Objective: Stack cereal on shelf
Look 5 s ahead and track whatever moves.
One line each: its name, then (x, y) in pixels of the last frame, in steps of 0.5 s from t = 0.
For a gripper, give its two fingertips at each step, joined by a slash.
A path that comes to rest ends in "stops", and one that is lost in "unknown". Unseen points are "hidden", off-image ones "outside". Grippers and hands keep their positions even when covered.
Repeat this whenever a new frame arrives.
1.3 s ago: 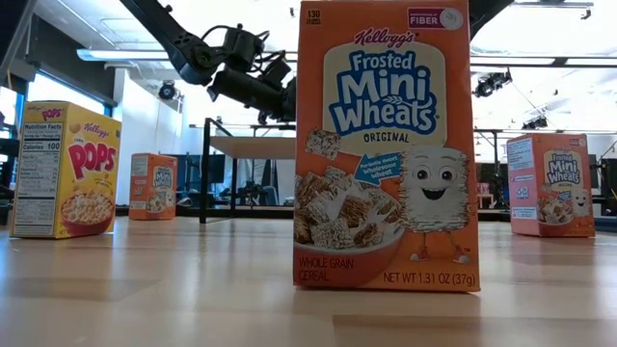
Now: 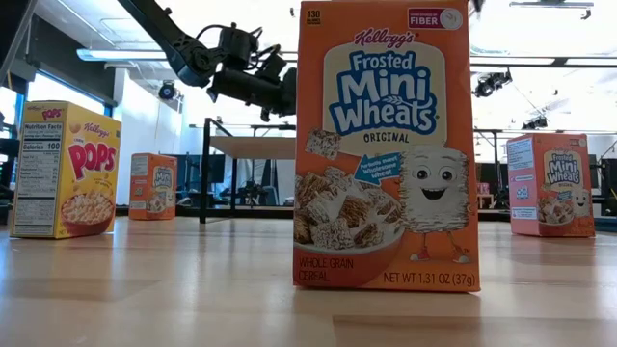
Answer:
orange Mini Wheats box: (550, 185) (550, 185) (550, 185) (550, 185) (550, 185) (550, 185) (551, 185) (551, 185) (551, 185) (522, 163) (478, 129)
robot's left gripper: (315, 108)/(315, 108) (313, 111)/(314, 111) (314, 103)/(314, 103) (296, 81)/(296, 81) (276, 66)/(276, 66) (275, 76)/(275, 76) (276, 77)/(276, 76) (276, 78)/(276, 76) (276, 83)/(276, 81) stops
robot's right gripper: (351, 65)/(351, 65) (356, 70)/(356, 70) (359, 74)/(359, 74) (348, 71)/(348, 71) (392, 65)/(392, 68) (486, 86)/(485, 94) (537, 119)/(526, 125) (567, 141)/(540, 142) (566, 147)/(545, 149) (548, 135)/(535, 139) (455, 85)/(449, 92)

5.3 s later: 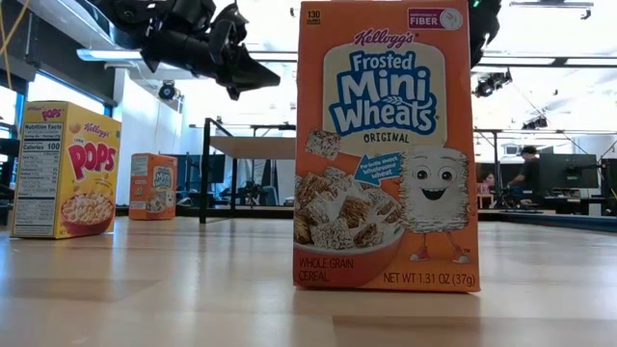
robot's left gripper: (280, 82)/(280, 80) (281, 81)/(281, 79) (283, 77)/(283, 75) (286, 71)/(285, 69) (289, 86)/(289, 86) (290, 85)/(290, 85) (291, 82)/(290, 82) (291, 82)/(290, 81) (291, 81)/(291, 81) (322, 105)/(317, 100) (350, 130)/(344, 130)
robot's right gripper: (424, 113)/(420, 118) (373, 138)/(374, 140) (356, 153)/(359, 154) (355, 117)/(356, 120) (382, 145)/(383, 145) (364, 145)/(364, 145) (353, 160)/(353, 160) (341, 153)/(341, 153) (365, 138)/(365, 138) (383, 127)/(383, 127) (389, 94)/(389, 94)

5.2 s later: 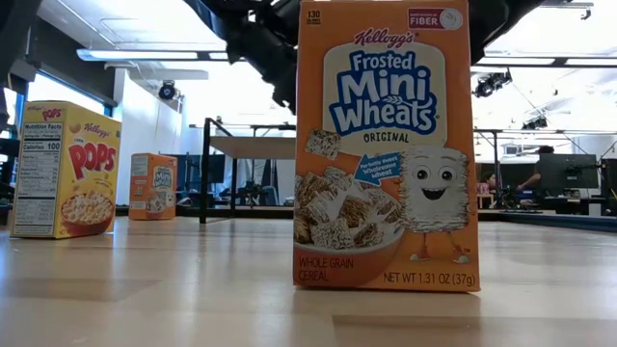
orange Mini Wheats box: hidden hidden hidden hidden hidden hidden hidden hidden (310, 161) (308, 157) (300, 143)
robot's left gripper: (355, 134)/(350, 135) (352, 145)/(346, 150) (349, 148)/(341, 154) (347, 150)/(340, 155) (348, 150)/(341, 154) (349, 149)/(342, 154) (335, 121)/(327, 115) (317, 118)/(309, 111) (314, 124)/(305, 113) (316, 124)/(306, 114) (312, 127)/(305, 120)
robot's right gripper: (392, 88)/(392, 88) (393, 85)/(393, 85) (392, 84)/(392, 84) (379, 133)/(388, 137) (355, 138)/(372, 143) (343, 159)/(358, 164) (341, 156)/(348, 159) (323, 132)/(326, 138) (321, 128)/(324, 135) (320, 126)/(323, 133) (316, 117)/(320, 126)

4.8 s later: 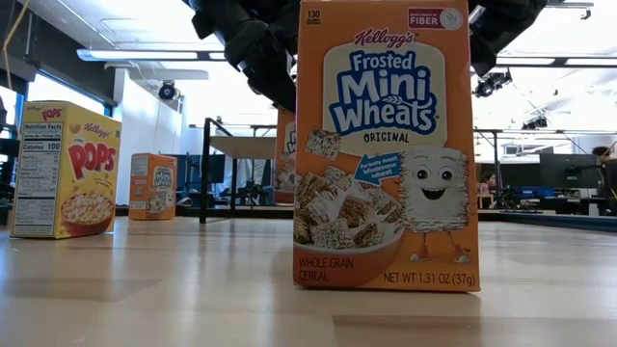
orange Mini Wheats box: (306, 155) (292, 126) (282, 93) (286, 99) (290, 114) (291, 114) (293, 117) stops
robot's left gripper: (315, 125)/(307, 117) (304, 121)/(296, 115) (281, 68)/(278, 65) (289, 83)/(290, 82) (289, 97)/(289, 97) (289, 99)/(289, 99) (293, 100)/(294, 100) (291, 98)/(292, 99) (282, 61)/(282, 58) (278, 20)/(278, 20) (253, 40)/(253, 40)
robot's right gripper: (318, 123)/(321, 130) (322, 91)/(327, 104) (362, 46)/(364, 58) (365, 53)/(366, 64) (366, 53)/(366, 65) (366, 53)/(366, 65) (366, 53)/(366, 65) (366, 53)/(366, 65) (365, 57)/(367, 67) (366, 52)/(366, 62) (388, 16)/(385, 30)

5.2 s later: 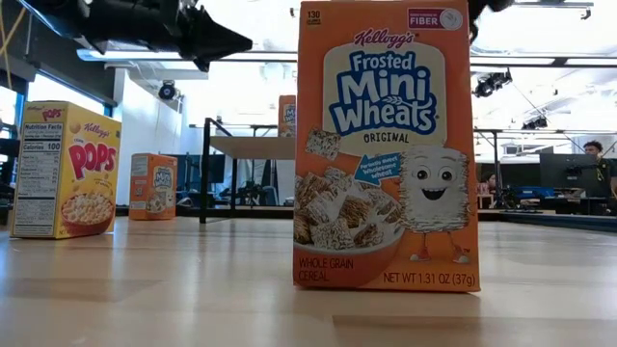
orange Mini Wheats box: (386, 147) (386, 147) (386, 147) (383, 145) (337, 88) (281, 22) (290, 70) (293, 109) stops
robot's left gripper: (253, 44)/(253, 43) (253, 38)/(253, 37) (252, 41)/(252, 41) (250, 50)/(249, 50) (237, 59)/(237, 59) (224, 46)/(224, 46) (227, 57)/(227, 57) (230, 64)/(230, 64) (230, 64)/(230, 64) (230, 70)/(230, 69) (229, 78)/(229, 78)
robot's right gripper: (404, 8)/(397, 29) outside (408, 5)/(384, 69) (399, 57)/(387, 95) outside/(355, 36) outside (300, 59)/(300, 62) (296, 94)/(297, 95) (294, 94)/(298, 94) (304, 57)/(307, 57) (285, 99)/(285, 99)

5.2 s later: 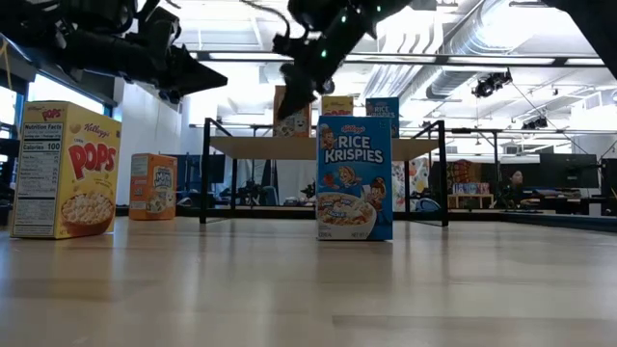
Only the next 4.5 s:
robot's left gripper: (228, 81)/(228, 81) (228, 82)/(228, 81) (228, 81)/(228, 81) (228, 82)/(228, 82) (228, 86)/(228, 85) (230, 79)/(230, 79) (160, 100)/(175, 88) (102, 75)/(137, 63) (69, 92)/(110, 85) (58, 113)/(100, 108)
robot's right gripper: (279, 118)/(280, 118) (284, 125)/(284, 125) (285, 125)/(285, 125) (285, 124)/(285, 124) (270, 97)/(270, 97) (317, 47)/(317, 47) (372, 59)/(372, 59) (380, 61)/(380, 61) stops

